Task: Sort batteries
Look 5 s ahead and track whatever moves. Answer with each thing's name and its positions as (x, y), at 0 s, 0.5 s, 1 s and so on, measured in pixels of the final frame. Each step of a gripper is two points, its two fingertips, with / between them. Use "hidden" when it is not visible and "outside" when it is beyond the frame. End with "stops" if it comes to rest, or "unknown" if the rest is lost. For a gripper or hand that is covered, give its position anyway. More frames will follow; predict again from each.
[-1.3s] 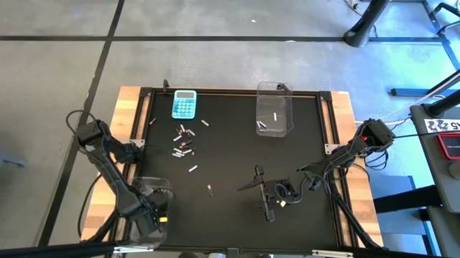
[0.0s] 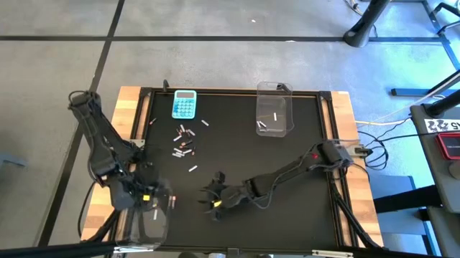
black and copper battery: (173, 202) (173, 202) (173, 202) (173, 202) (173, 202) (173, 202) hidden hidden (205, 201) (206, 198) hidden
left gripper: (155, 179)/(158, 188) (162, 176)/(165, 185) (169, 174)/(171, 182) (177, 174)/(180, 182) (182, 188)/(189, 197) (177, 198)/(182, 209) (172, 199)/(174, 208) (177, 201)/(178, 207) (200, 198)/(203, 203) (202, 195)/(205, 200) (201, 193)/(204, 197)
right gripper: (198, 201)/(199, 190) (196, 197)/(198, 187) (195, 193)/(196, 184) (206, 189)/(207, 183) (249, 188)/(251, 183) (261, 184)/(263, 182) (259, 185)/(262, 182) stops

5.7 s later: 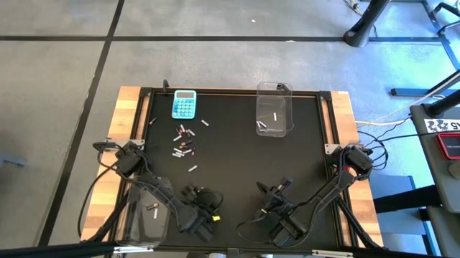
black and copper battery: hidden (198, 196) (198, 196) (198, 189) (195, 186) hidden hidden hidden hidden (198, 181) (196, 181)
left gripper: (198, 192)/(202, 196) (195, 194)/(201, 197) (195, 194)/(201, 197) (193, 190)/(201, 193) (190, 186)/(198, 190) (187, 184)/(198, 187) (189, 181)/(200, 185) stops

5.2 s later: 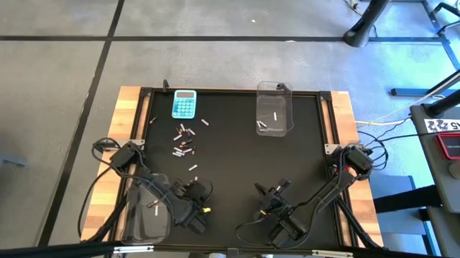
black and copper battery: (195, 181) hidden (185, 178) (188, 182) (193, 188) (195, 204) (199, 206) (207, 204) (212, 199) hidden hidden
black and copper battery: (152, 204) (153, 199) (146, 191) (143, 188) (144, 189) hidden hidden hidden hidden hidden (145, 188)
left gripper: (191, 181)/(198, 183) (185, 174)/(191, 178) (184, 176)/(190, 179) (186, 180)/(191, 184) (190, 186)/(193, 191) (193, 202)/(196, 207) (197, 204)/(199, 209) (205, 201)/(207, 206) (205, 196)/(207, 202) (183, 197)/(185, 202) (160, 198)/(163, 203)
right gripper: (254, 185)/(257, 183) (254, 185)/(257, 183) (254, 185)/(257, 183) (254, 185)/(256, 183) (254, 185)/(256, 183) (253, 185)/(256, 183) (253, 187)/(255, 185) (251, 189)/(253, 187) (248, 191)/(250, 189) (244, 191)/(245, 189) (239, 192)/(241, 189)

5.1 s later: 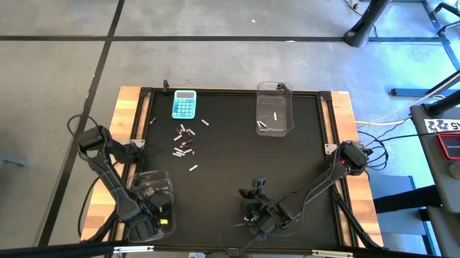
white battery: (193, 168) (193, 168) (193, 168) (193, 168) (193, 168) hidden hidden hidden hidden hidden (264, 123)
left gripper: (155, 198)/(158, 203) (158, 191)/(160, 198) (163, 183)/(166, 192) (186, 171)/(189, 179) (186, 175)/(189, 183) (185, 180)/(187, 188) (185, 183)/(187, 192) (183, 186)/(185, 196) (183, 182)/(185, 191) stops
right gripper: (239, 192)/(240, 189) (246, 199)/(248, 196) (247, 204)/(249, 200) (204, 187)/(205, 182) (191, 175)/(190, 168) (196, 171)/(195, 165) (202, 168)/(202, 164) (242, 132)/(243, 128) (267, 121)/(267, 117) (264, 123)/(264, 119) (263, 123)/(261, 115)

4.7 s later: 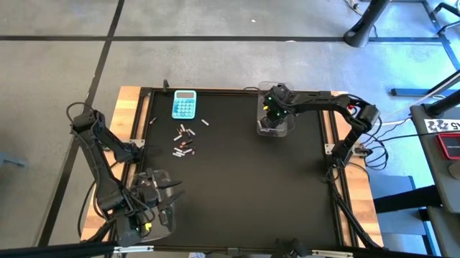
black and copper battery: (193, 151) (193, 151) (193, 151) hidden hidden hidden hidden hidden hidden (160, 211) (158, 206)
white battery: hidden hidden hidden hidden hidden (160, 207) (160, 207) (161, 199) (162, 189) (160, 186) (160, 182)
left gripper: (183, 181)/(185, 191) (183, 181)/(185, 190) (184, 163)/(190, 169) (186, 158)/(191, 164) (188, 153)/(192, 159) (190, 148)/(193, 153) (198, 168)/(201, 172) (179, 198)/(182, 202) (156, 216)/(160, 220) (157, 208)/(162, 212) (154, 201)/(162, 206)
right gripper: (264, 125)/(263, 118) (263, 122)/(260, 113) (256, 128)/(255, 119) (254, 146)/(254, 138) (253, 164)/(254, 157) (252, 182)/(253, 176) stops

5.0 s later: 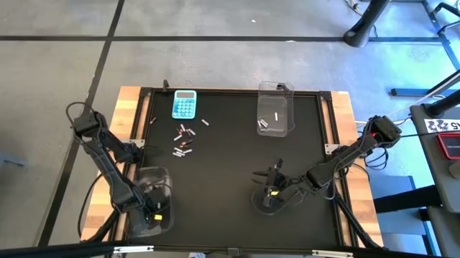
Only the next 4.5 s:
left gripper: (154, 201)/(162, 206) (166, 189)/(171, 195) (177, 176)/(180, 184) (180, 174)/(182, 183) (181, 176)/(183, 185) (182, 177)/(184, 186) (182, 177)/(185, 186) (183, 176)/(186, 185) (184, 175)/(187, 183) (186, 173)/(189, 181)
right gripper: (251, 179)/(252, 173) (231, 159)/(232, 152) (211, 139)/(212, 131) (206, 133)/(206, 126) (205, 131)/(205, 124) (203, 128)/(203, 123) (228, 125)/(228, 120) (253, 123)/(253, 118) (272, 121)/(272, 117) (266, 124)/(266, 119)

